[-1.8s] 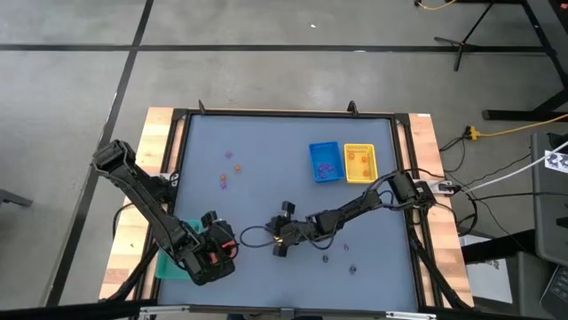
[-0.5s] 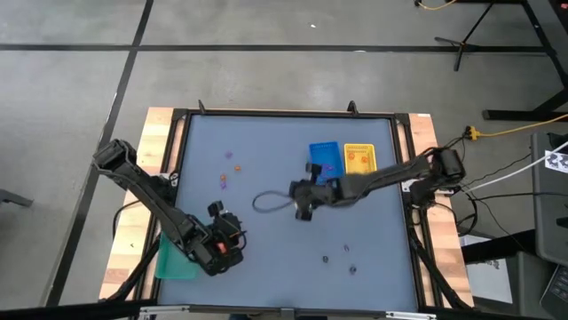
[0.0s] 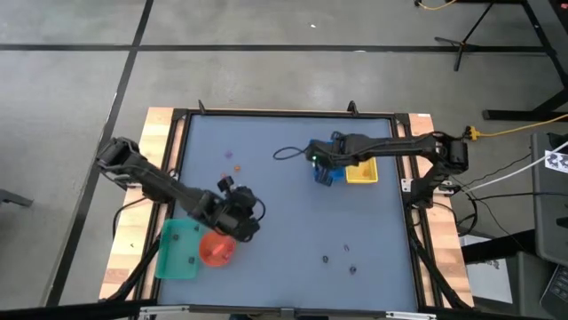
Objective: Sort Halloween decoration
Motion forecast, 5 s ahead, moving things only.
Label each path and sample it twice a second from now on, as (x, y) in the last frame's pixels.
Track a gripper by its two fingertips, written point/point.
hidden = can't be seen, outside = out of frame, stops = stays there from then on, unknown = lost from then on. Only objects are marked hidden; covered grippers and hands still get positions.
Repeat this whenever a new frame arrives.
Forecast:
robot's left gripper: (252, 195)/(256, 202) (252, 178)/(256, 185) (235, 175)/(240, 181) (233, 168)/(238, 173) (240, 164)/(245, 169) stops

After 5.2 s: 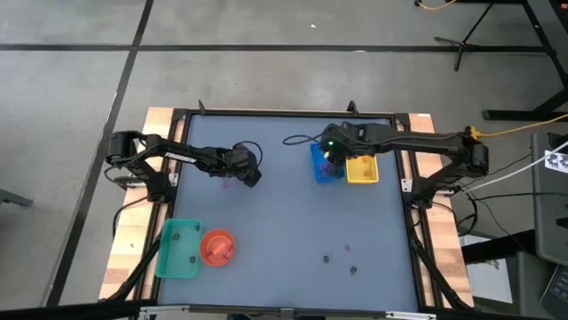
small orange pumpkin: hidden hidden hidden hidden hidden hidden (359, 163) (359, 172) stops
robot's left gripper: (243, 165)/(246, 168) (262, 165)/(264, 167) (286, 162)/(289, 164) (298, 155)/(300, 157) (335, 154)/(337, 157) (359, 157)/(362, 160) (358, 160)/(360, 163) (357, 158)/(361, 165) (357, 158)/(361, 166) (365, 196)/(365, 206) (358, 228)/(355, 238)
robot's right gripper: (329, 157)/(332, 149) (345, 149)/(348, 141) (354, 148)/(358, 140) (354, 148)/(358, 140) (362, 147)/(366, 139) (365, 146)/(369, 138) (365, 146)/(369, 138) (365, 146)/(369, 138) (365, 146)/(369, 138) (365, 147)/(369, 138) (364, 151)/(367, 143)

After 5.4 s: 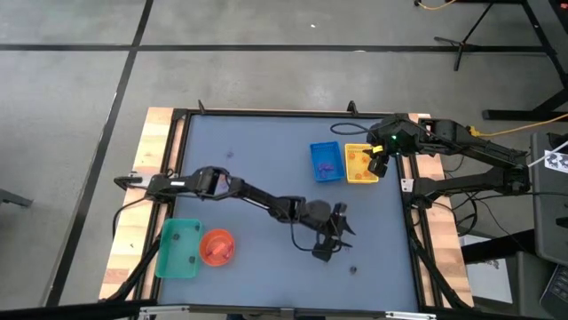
robot's left gripper: (356, 237)/(352, 247) (353, 243)/(349, 253) stops

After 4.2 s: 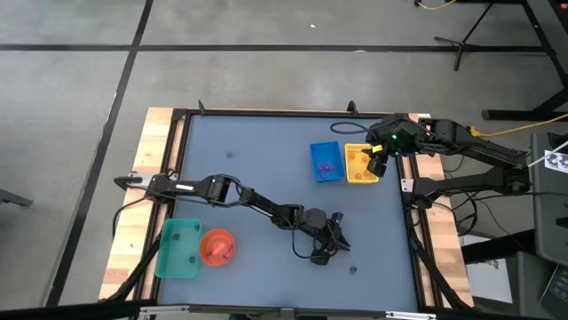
robot's left gripper: (351, 248)/(350, 251) (351, 248)/(351, 248) (352, 245)/(352, 245) (354, 236)/(354, 236) (329, 231)/(329, 231) (292, 235)/(292, 235) (252, 243)/(252, 243) (226, 246)/(226, 246) (222, 245)/(222, 246) (222, 243)/(223, 250) (228, 249)/(229, 255)
robot's right gripper: (362, 150)/(366, 142) (362, 150)/(366, 142) (362, 150)/(366, 142) (363, 151)/(366, 142) (363, 151)/(366, 142) (363, 151)/(366, 142) (361, 155)/(364, 147) (354, 165)/(355, 157) (338, 189)/(338, 180) (327, 217)/(326, 208) (332, 253)/(329, 244)

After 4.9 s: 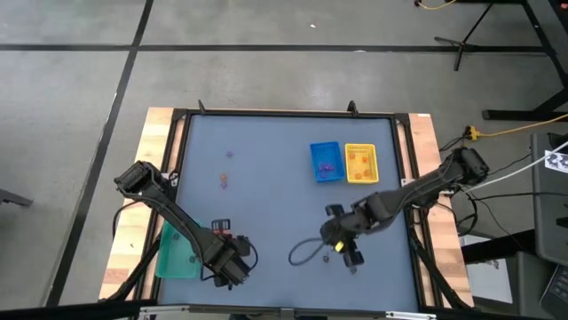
small black spider: (325, 259) hidden hidden hidden hidden hidden hidden hidden hidden hidden (242, 227)
robot's left gripper: (227, 247)/(227, 254) (231, 251)/(231, 258) (234, 254)/(234, 260) (235, 255)/(236, 262) (235, 255)/(236, 262) (235, 255)/(236, 262) (238, 257)/(238, 264) (242, 238)/(241, 245) (240, 223)/(240, 230) (239, 228)/(239, 236) (244, 221)/(244, 228)
robot's right gripper: (332, 248)/(329, 238) (328, 267)/(324, 258) (327, 263)/(323, 255) (327, 263)/(324, 254) (327, 263)/(323, 255) (326, 261)/(324, 256) (325, 262)/(323, 257) (310, 252)/(307, 247) (265, 238)/(263, 232) (249, 233)/(248, 227) (244, 227)/(244, 222)

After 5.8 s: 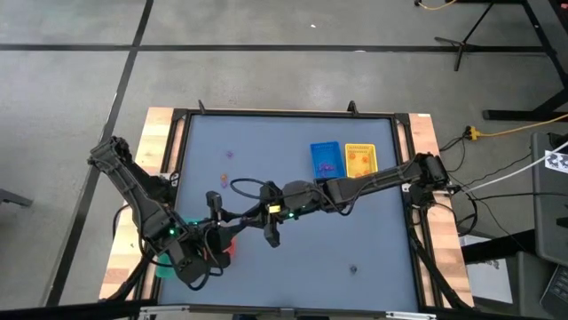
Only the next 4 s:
robot's left gripper: (247, 216)/(248, 223) (247, 217)/(248, 222) (248, 217)/(248, 221) (248, 217)/(248, 222) (247, 223)/(247, 227) (224, 233)/(224, 238) (195, 232)/(196, 235) (184, 229)/(185, 232) (183, 225)/(186, 235)
robot's right gripper: (242, 221)/(242, 216) (241, 222)/(242, 216) (241, 222)/(242, 216) (242, 225)/(243, 217) (243, 228)/(244, 217) (260, 237)/(261, 227) (266, 238)/(266, 227) stops

